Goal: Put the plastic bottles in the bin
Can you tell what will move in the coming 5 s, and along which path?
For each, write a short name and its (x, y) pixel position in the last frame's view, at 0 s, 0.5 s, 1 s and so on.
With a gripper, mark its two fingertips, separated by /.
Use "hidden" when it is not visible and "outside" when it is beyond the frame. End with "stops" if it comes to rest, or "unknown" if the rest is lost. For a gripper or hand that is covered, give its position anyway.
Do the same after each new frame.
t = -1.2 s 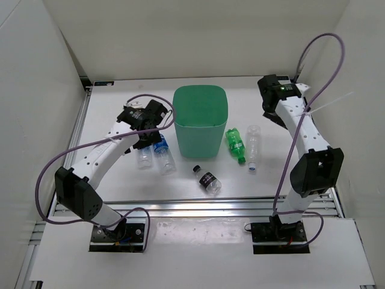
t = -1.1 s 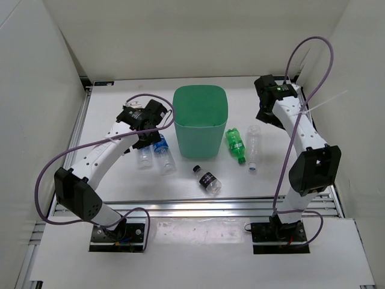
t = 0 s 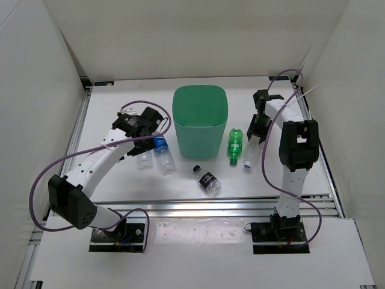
clear unlabeled bottle: (252, 148) (247, 95) (197, 109) (201, 116) (205, 121) stops
blue-label water bottle: (144, 150) (144, 150) (144, 150) (144, 150) (144, 150) (141, 136) (156, 115) (197, 111) (194, 124) (188, 124) (187, 123)
green soda bottle: (235, 146) (238, 146) (238, 146) (238, 146) (238, 146) (238, 146) (238, 146) (238, 146) (239, 147) (242, 149) (239, 87)
robot's left gripper: (122, 156)/(143, 149) (123, 157)/(144, 149) (117, 159)/(136, 151) (122, 145)/(139, 135) (135, 149)/(151, 140) (139, 151)/(147, 146) (148, 95)/(159, 88) (182, 111)/(204, 107) (141, 106)/(164, 98) (128, 133)/(149, 124) (128, 149)/(146, 140)
robot's right gripper: (251, 142)/(259, 144) (248, 71)/(259, 77) (195, 94)/(218, 94) (213, 88)/(239, 88) (211, 100)/(236, 99) (218, 103)/(243, 102) (219, 106)/(243, 107) (246, 116)/(265, 129) (239, 139)/(252, 155) (238, 148)/(243, 155) (239, 79)/(249, 90)

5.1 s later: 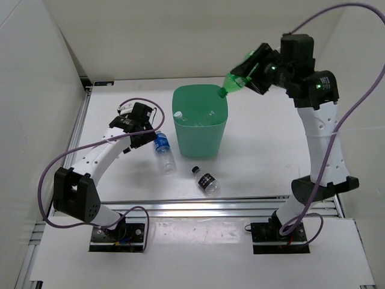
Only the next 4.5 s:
blue-label water bottle: (164, 153) (163, 153) (161, 155) (156, 101) (195, 103) (209, 111) stops
small black-label bottle: (207, 181) (207, 181) (207, 181) (207, 181) (207, 181) (207, 181) (207, 181) (207, 181) (201, 118) (192, 100)
robot's left gripper: (131, 149)/(149, 140) (144, 148)/(162, 140) (155, 156)/(169, 150) (143, 109)/(158, 101) (184, 101)/(204, 96) (106, 108)/(126, 94) (119, 155)/(138, 145) stops
robot's right gripper: (232, 72)/(242, 82) (208, 102)/(230, 106) (223, 92)/(248, 96) (224, 97)/(249, 100) (231, 98)/(255, 103) (207, 156)/(226, 146) (196, 179)/(209, 167) (200, 184)/(205, 178) (185, 108)/(194, 101) (194, 97)/(216, 89)

